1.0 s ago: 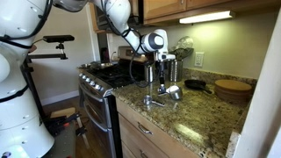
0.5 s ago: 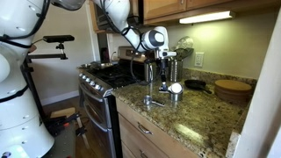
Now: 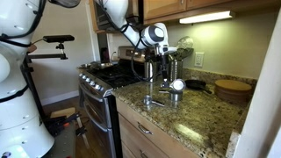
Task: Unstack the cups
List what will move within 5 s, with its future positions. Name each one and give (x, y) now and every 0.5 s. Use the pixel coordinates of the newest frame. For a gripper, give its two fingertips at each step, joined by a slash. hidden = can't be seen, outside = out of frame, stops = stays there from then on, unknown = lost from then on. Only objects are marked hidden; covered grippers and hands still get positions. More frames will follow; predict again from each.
metal measuring cup: (176, 85) (177, 86) (177, 89) (178, 93) (179, 97) (179, 100) (180, 102) (176, 106) (173, 107) stops
gripper: (167, 85)/(167, 85) (167, 86)/(167, 86) (166, 89)/(166, 89) (167, 93)/(167, 94) (167, 97)/(167, 97) (168, 100)/(168, 100) (169, 101)/(168, 102) (170, 100)/(168, 102) (171, 95)/(167, 99) (171, 90)/(167, 94) (170, 85)/(166, 88)

